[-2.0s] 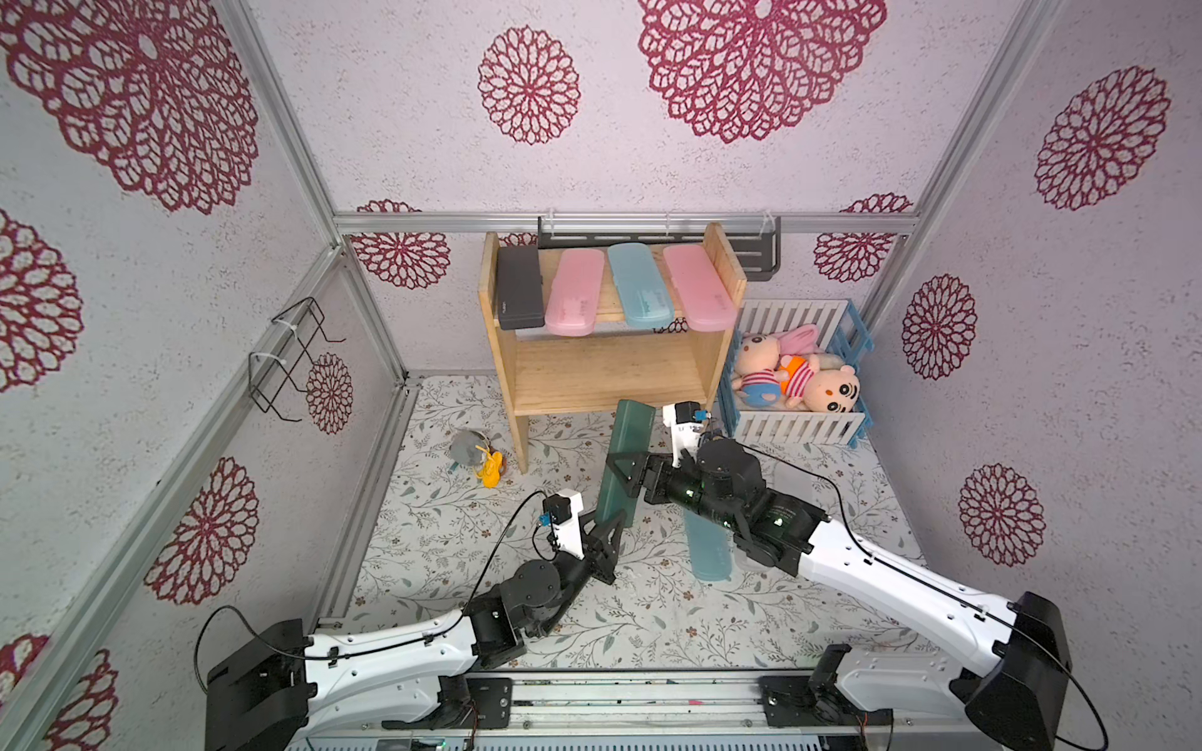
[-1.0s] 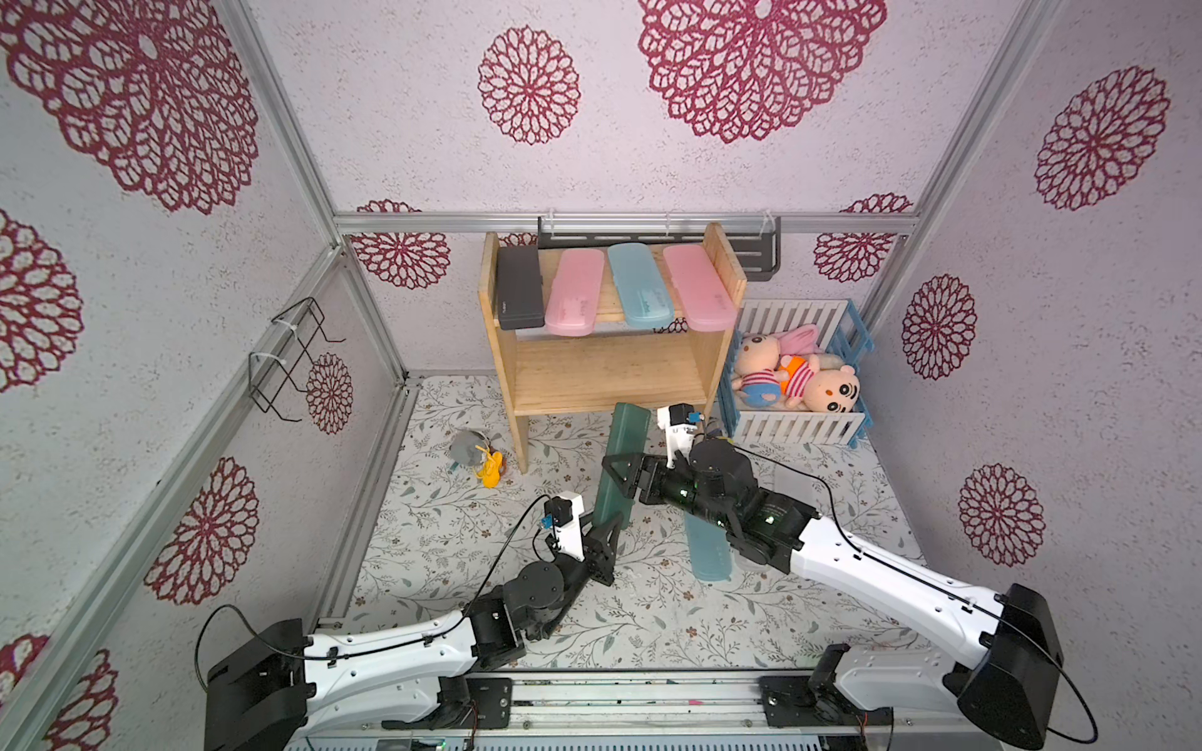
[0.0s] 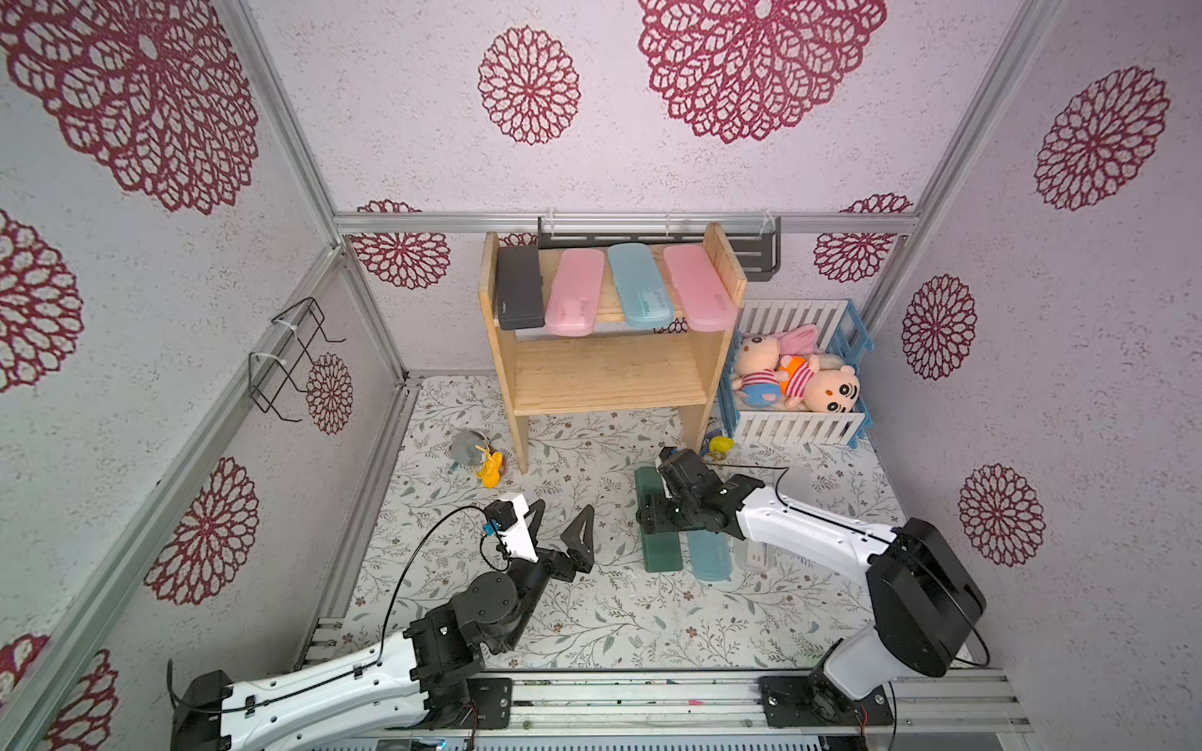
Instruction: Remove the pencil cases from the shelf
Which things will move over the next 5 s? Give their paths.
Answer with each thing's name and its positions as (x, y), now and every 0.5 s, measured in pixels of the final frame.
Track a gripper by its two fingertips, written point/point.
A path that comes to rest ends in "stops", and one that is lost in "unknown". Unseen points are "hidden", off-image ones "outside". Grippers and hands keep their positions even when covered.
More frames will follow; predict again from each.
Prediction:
dark green pencil case: (657, 518) (666, 520) (675, 521) (693, 520) stops
frosted pale blue pencil case: (706, 528) (712, 528) (717, 529) (731, 528) (746, 528) stops
translucent white pencil case: (753, 520) (755, 520) (756, 520) (768, 520) (781, 520) stops
robot's left gripper: (543, 503)/(591, 509) (531, 511)/(578, 515) (518, 516)/(564, 518) (519, 518)/(567, 520) (521, 516)/(569, 518) (530, 472)/(579, 465) (478, 390)/(494, 357) (493, 358)/(496, 320) (502, 337)/(501, 298) (509, 334)/(507, 295) (513, 324)/(508, 288)
robot's right gripper: (639, 517)/(673, 514) (642, 517)/(676, 514) (653, 522)/(687, 518) (674, 517)/(708, 514) (677, 518)/(722, 514) (666, 468)/(712, 467) (665, 470)/(709, 468) (665, 469)/(709, 468) (666, 456)/(709, 457) stops

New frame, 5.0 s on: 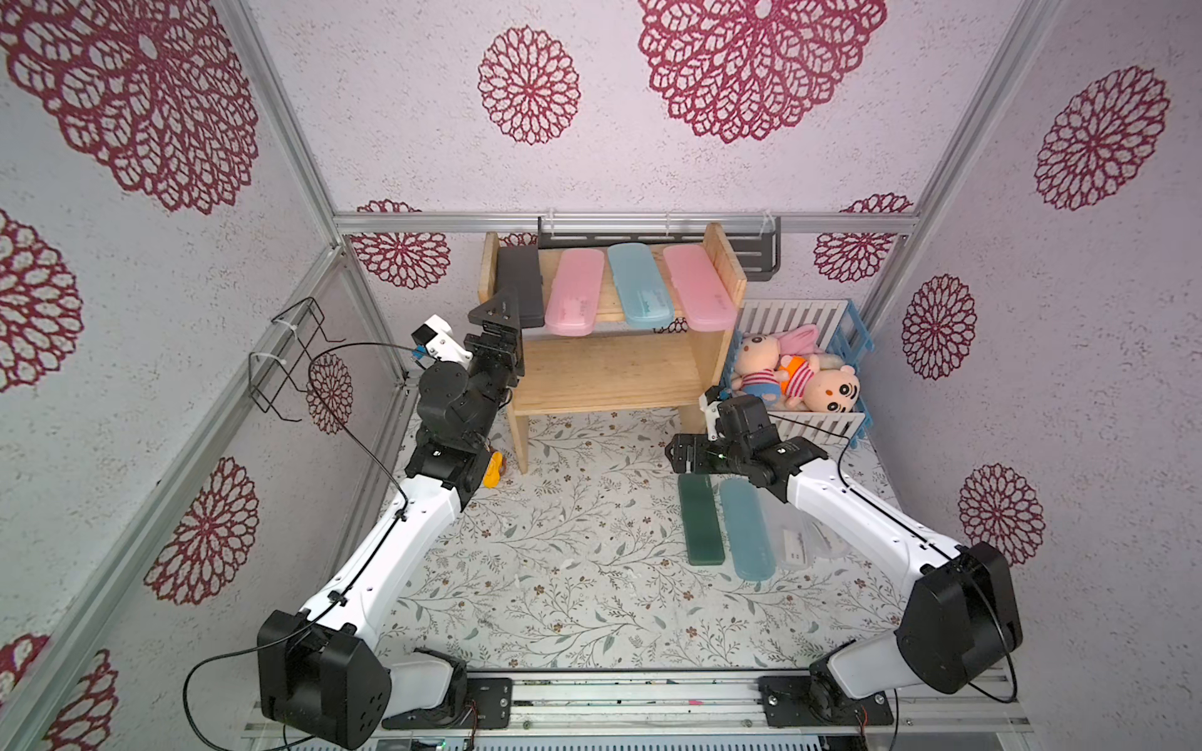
black pencil case: (518, 287) (517, 284) (517, 277) (518, 269) (515, 298) (506, 370) (502, 413) (495, 422) (498, 429) (515, 442) (656, 500)
robot's left gripper: (514, 324)/(508, 288) (514, 314)/(510, 293) (512, 315)/(511, 308) (509, 313)/(509, 310) (495, 299)/(496, 297) (488, 439)/(491, 441) (491, 486)/(494, 489) (482, 491)/(485, 493) (485, 493)/(488, 495) (451, 482)/(500, 504) (444, 480)/(490, 486)
robot's right gripper: (667, 451)/(710, 451) (668, 451)/(711, 451) (668, 451)/(711, 451) (669, 454)/(712, 454) (677, 433)/(725, 430) (635, 440)/(673, 423) (559, 441)/(593, 434) (492, 432)/(533, 426) (467, 440)/(511, 434) (487, 452)/(524, 444) (636, 512)/(670, 511)

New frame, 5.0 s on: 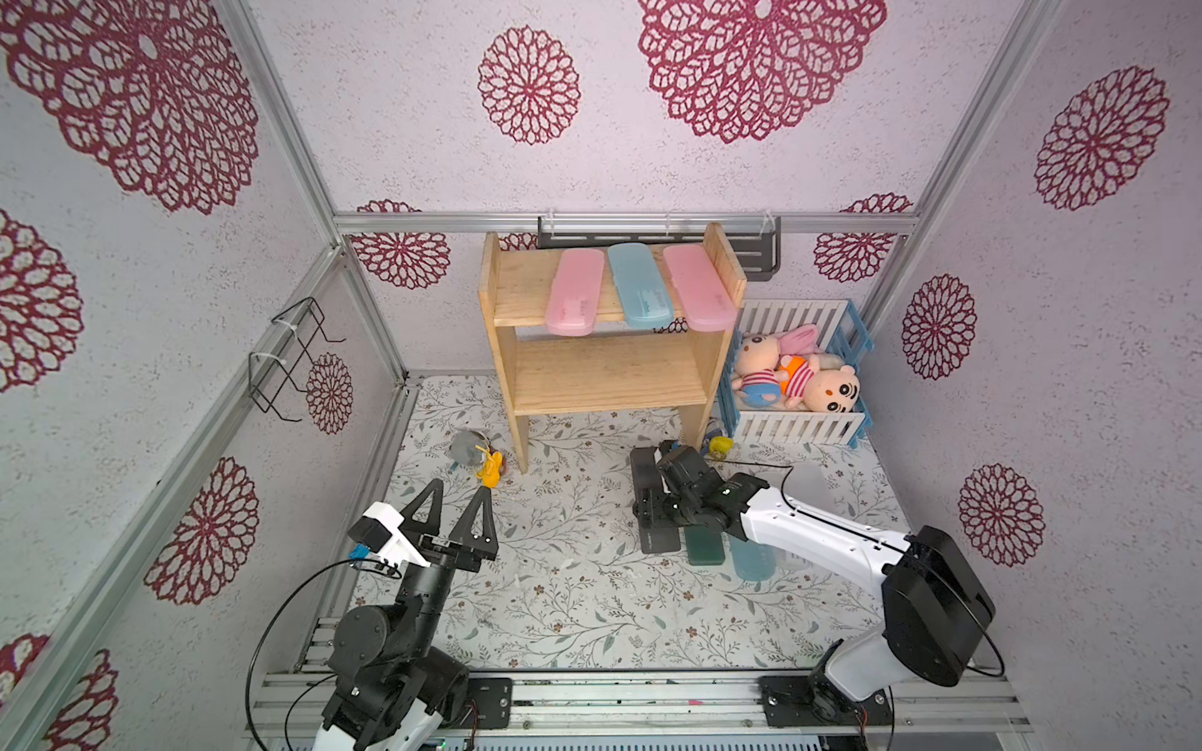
black pencil case: (655, 499) (657, 513) (660, 518) (661, 518) (661, 518) (667, 518) (674, 517) stops
robot's left gripper: (442, 480)/(489, 488) (453, 481)/(497, 481) (449, 486)/(492, 480) (448, 480)/(489, 473) (449, 480)/(490, 470) (441, 485)/(482, 475) (473, 467)/(499, 447) (521, 377)/(526, 344) (550, 347)/(557, 308) (563, 334)/(569, 296) (566, 328)/(569, 308)
robot's right gripper: (633, 510)/(667, 509) (640, 523)/(673, 520) (643, 521)/(682, 518) (622, 496)/(666, 492) (582, 496)/(623, 489) (594, 509)/(635, 503) (612, 508)/(654, 503) (615, 465)/(658, 461) (642, 473)/(684, 472) (656, 473)/(696, 474) (658, 476)/(697, 478)

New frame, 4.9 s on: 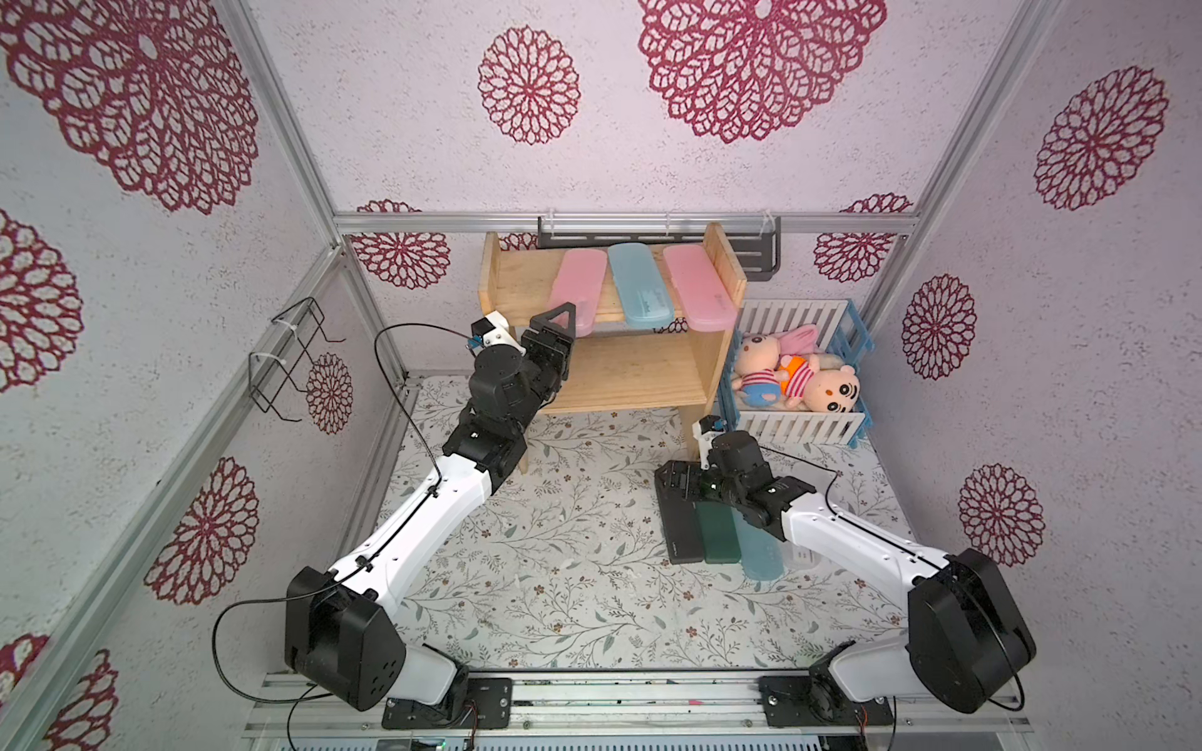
pink pencil case: (575, 291) (577, 291) (567, 319) (523, 389) (495, 427) (482, 439) (484, 443) (559, 469) (631, 506) (635, 518) (625, 520)
robot's left gripper: (566, 329)/(569, 306) (565, 327)/(566, 324) (557, 351)/(557, 350) (504, 446)/(504, 447) (476, 496)/(476, 496) (478, 496)/(478, 497) (477, 496)/(480, 497) (436, 487)/(476, 492) (448, 491)/(485, 489) (462, 490)/(500, 484) (456, 485)/(494, 480)
robot's right gripper: (656, 474)/(697, 475) (665, 473)/(705, 473) (681, 454)/(725, 451) (647, 448)/(689, 432) (519, 456)/(562, 443) (458, 442)/(508, 431) (446, 452)/(490, 442) (560, 478)/(598, 468) (620, 521)/(656, 517) (615, 525)/(650, 522) (585, 499)/(627, 493)

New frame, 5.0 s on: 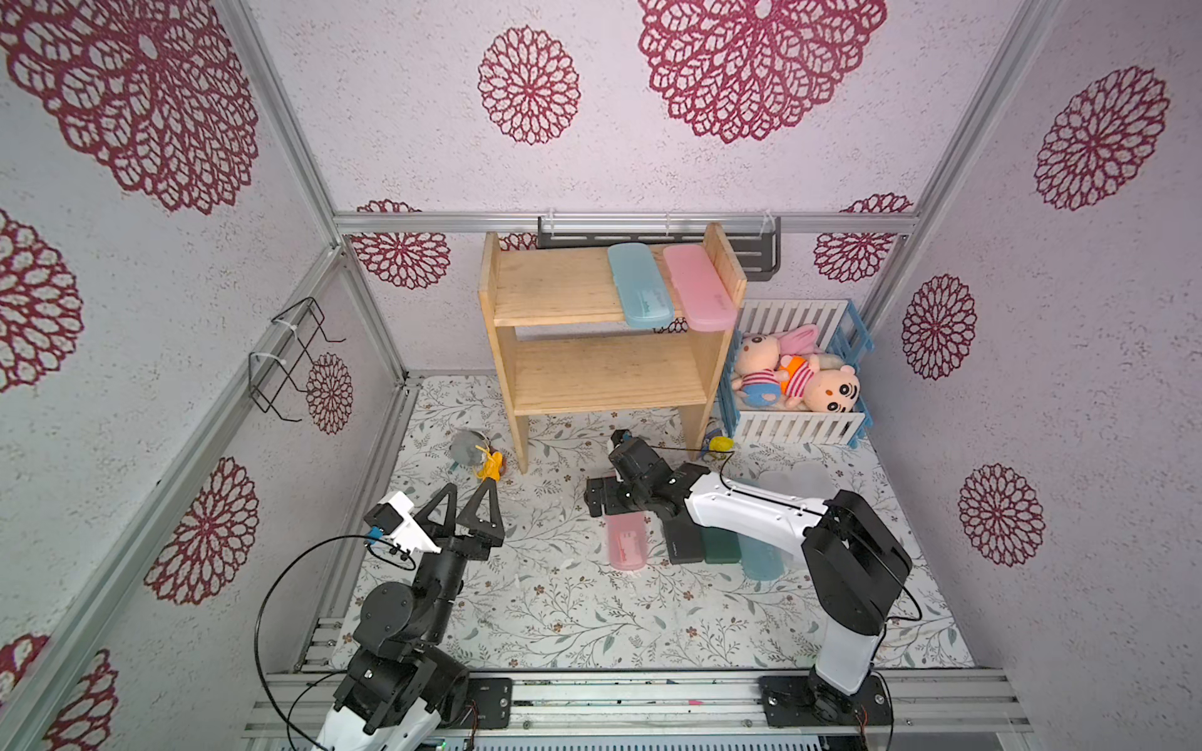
pink pencil case: (625, 520) (625, 520) (635, 519) (649, 518) stops
light blue pencil case: (640, 285) (640, 285) (640, 285) (640, 285) (640, 285) (640, 285) (640, 285) (640, 285) (640, 285) (636, 287) (612, 304)
robot's left gripper: (456, 485)/(494, 480) (443, 492)/(482, 487) (430, 502)/(470, 497) (427, 503)/(467, 498) (468, 483)/(500, 473) (532, 404)/(554, 376) (613, 359)/(633, 324) (625, 337)/(645, 297) (633, 328)/(647, 300) (639, 314)/(642, 307) (617, 341)/(617, 341)
robot's right gripper: (585, 499)/(627, 493) (545, 512)/(586, 504) (564, 517)/(605, 511) (577, 517)/(619, 512) (598, 511)/(640, 505) (633, 459)/(677, 452) (690, 457)/(733, 459) (704, 454)/(745, 458) (703, 460)/(743, 463) (705, 461)/(745, 464) (716, 449)/(756, 451)

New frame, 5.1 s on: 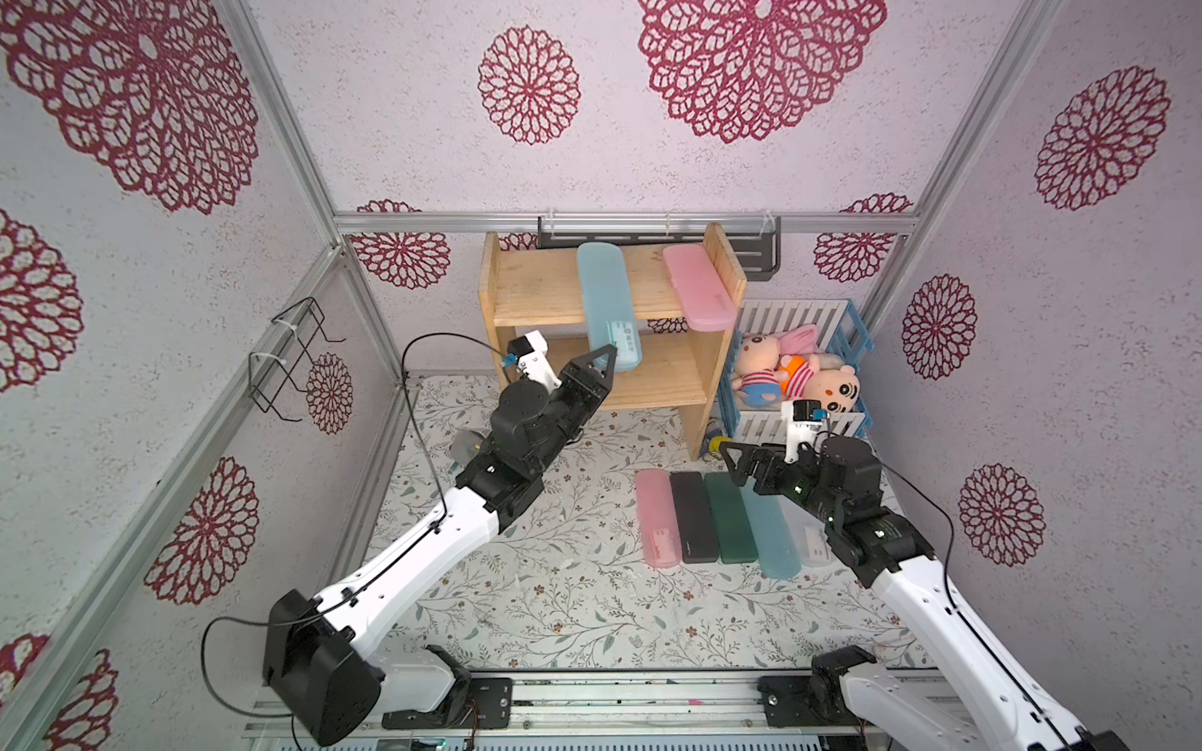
light blue pencil case: (608, 306) (555, 392) (530, 423) (524, 435) (526, 444) (542, 456) (612, 494) (616, 517) stops
robot's left gripper: (608, 351)/(608, 351) (550, 452)/(550, 452) (526, 485)/(526, 485) (515, 497)/(516, 497) (517, 502)/(517, 502) (500, 498)/(530, 509) (456, 496)/(498, 500) (474, 495)/(515, 493) (482, 485)/(523, 477) (534, 440)/(570, 424) (624, 379)/(656, 355)
robot's right gripper: (719, 446)/(760, 448) (674, 450)/(705, 443) (561, 450)/(598, 439) (497, 438)/(544, 429) (481, 447)/(529, 436) (506, 452)/(549, 443) (591, 503)/(629, 496) (594, 515)/(630, 510) (591, 511)/(634, 506) (640, 467)/(686, 466) (723, 469)/(770, 479)

